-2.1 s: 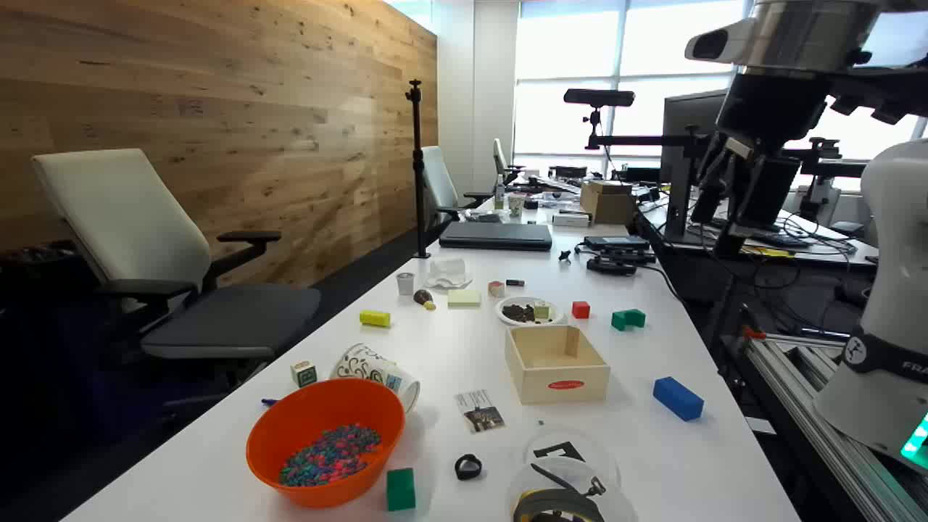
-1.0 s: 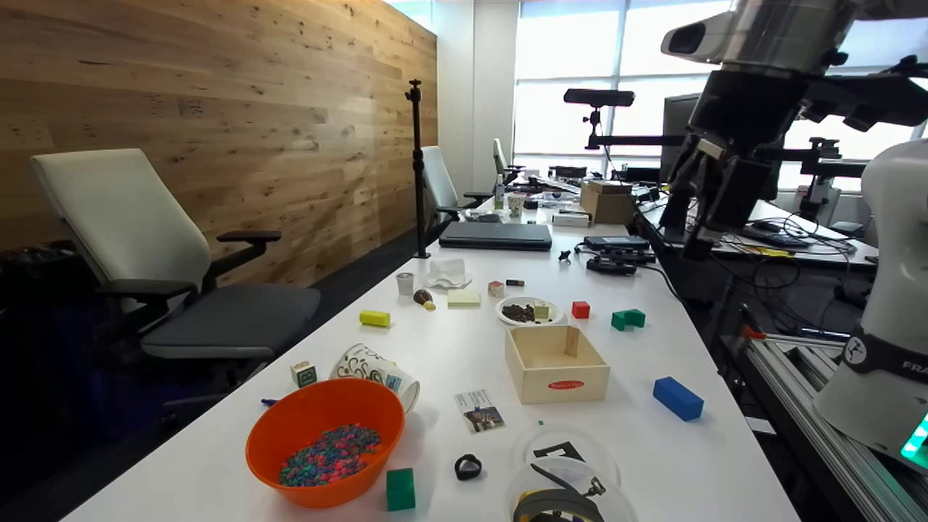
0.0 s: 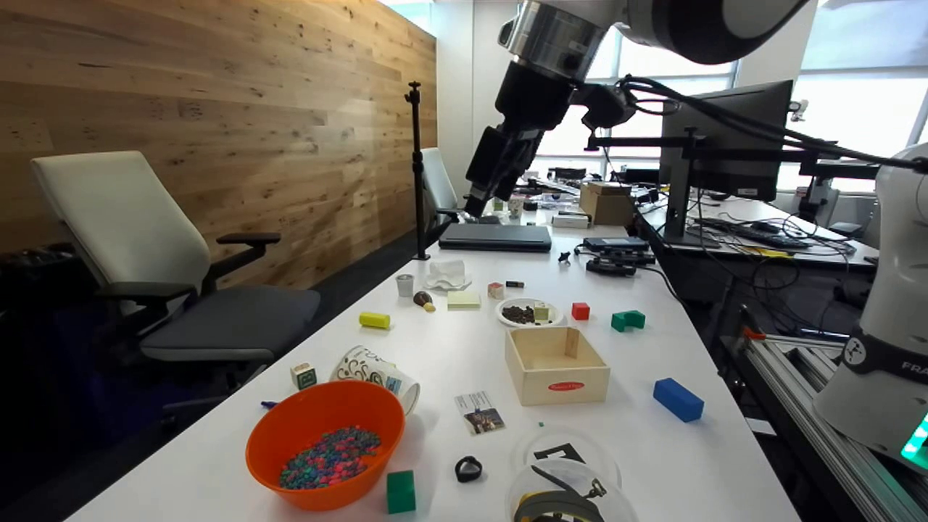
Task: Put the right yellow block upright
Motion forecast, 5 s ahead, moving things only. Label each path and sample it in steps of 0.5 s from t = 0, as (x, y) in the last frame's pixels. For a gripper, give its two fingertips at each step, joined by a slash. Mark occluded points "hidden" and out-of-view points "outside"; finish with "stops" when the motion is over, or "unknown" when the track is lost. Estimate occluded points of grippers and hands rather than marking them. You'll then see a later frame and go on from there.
gripper: (499, 199)/(472, 214) (484, 198)/(453, 211) (467, 215)/(434, 226) (438, 230)/(405, 242) (424, 227)/(402, 247) (419, 228)/(399, 250) (419, 234)/(400, 256) (404, 252)/(386, 276) (400, 270)/(378, 292) (394, 285)/(368, 304) (382, 294)/(355, 312)

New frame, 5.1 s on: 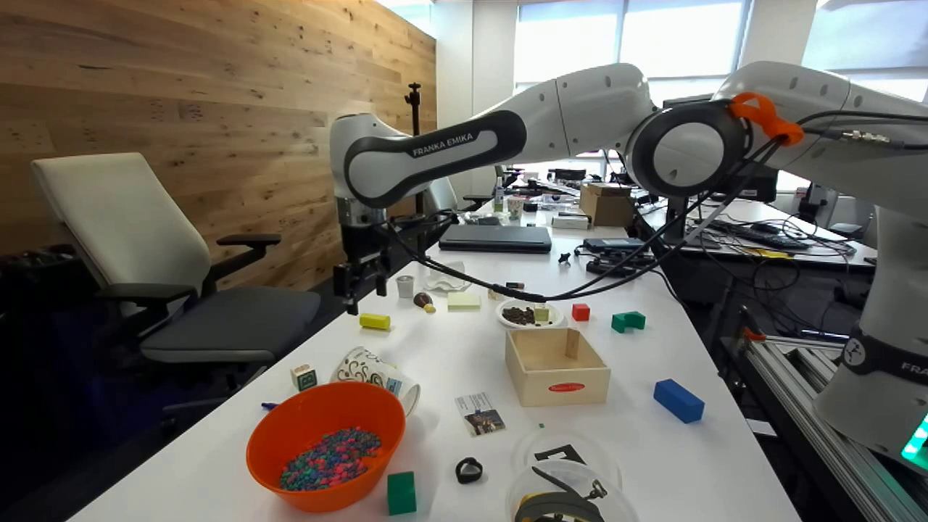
yellow cylinder block: (376, 320) (376, 320) (376, 320) (376, 320) (376, 320) (374, 318) (369, 309) (364, 299) (362, 286) (372, 264) (374, 250)
gripper: (381, 294)/(354, 312) (379, 296)/(352, 314) (367, 304)/(340, 322) (366, 300)/(339, 318) (371, 299)/(351, 314) (376, 309)/(360, 322) (375, 316)/(366, 323) (360, 310)/(352, 317) (359, 283)/(351, 289) (370, 261)/(364, 266) (375, 250)/(370, 255)

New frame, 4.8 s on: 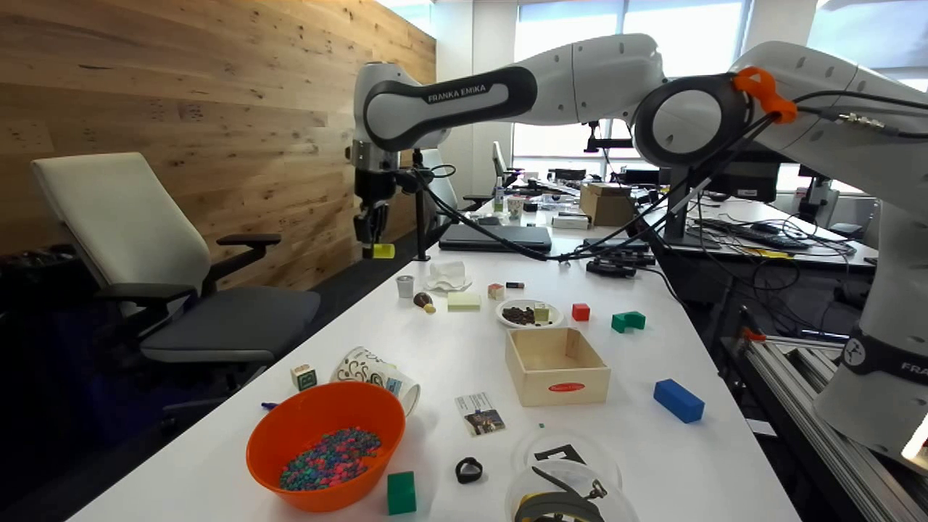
yellow cylinder block: (378, 251) (368, 248) (363, 245) (367, 241) (367, 241) (363, 242) (350, 258) (348, 266) (366, 264) (384, 257) (385, 255)
gripper: (374, 252)/(369, 257) (369, 251)/(364, 256) (356, 244)/(352, 245) (359, 246)/(355, 246) (359, 246)/(355, 246) (355, 247)/(351, 247) (336, 261)/(332, 260) (336, 268)/(333, 267) (361, 275)/(360, 273) (376, 262)/(378, 260) (373, 264)/(377, 262)

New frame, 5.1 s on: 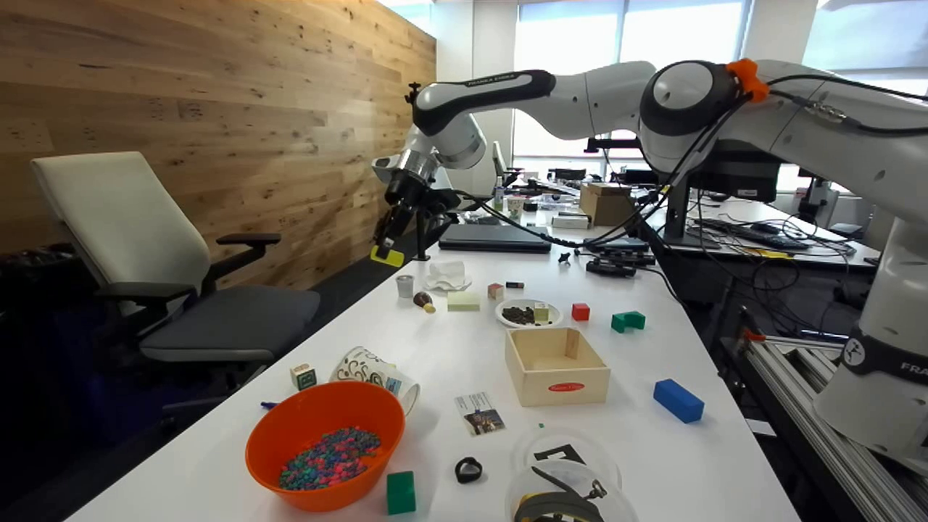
yellow cylinder block: (387, 257) (402, 228) (427, 219) (430, 229) (426, 244) (397, 267) (371, 271) (355, 289) (352, 299) (350, 309) (348, 319)
gripper: (376, 262)/(382, 260) (391, 235)/(398, 234) (414, 225)/(424, 223) (443, 220)/(456, 215) (427, 244)/(441, 240) (383, 272)/(395, 269) (359, 274)/(368, 272) (343, 290)/(349, 291) (338, 301)/(343, 305) (337, 308)/(341, 312) (337, 318)/(341, 322)

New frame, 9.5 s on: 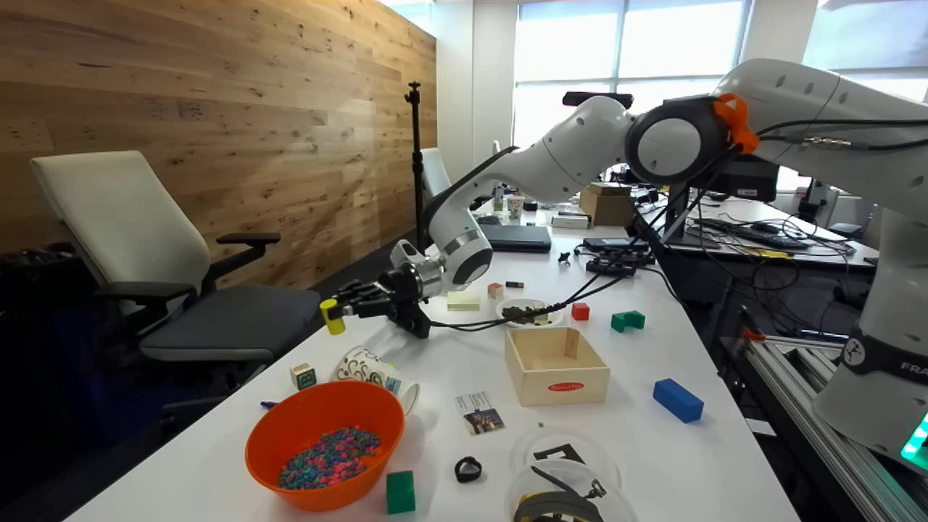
yellow cylinder block: (332, 316) (334, 322) (335, 328) (336, 332) (340, 332) stops
gripper: (323, 314)/(330, 320) (323, 322)/(331, 328) (325, 329)/(333, 335) (326, 332)/(334, 338) (324, 330)/(335, 339) (324, 323)/(344, 339) (324, 321)/(344, 338) (320, 310)/(345, 327) (320, 283)/(348, 305) (326, 240)/(356, 265) (328, 239)/(359, 263)

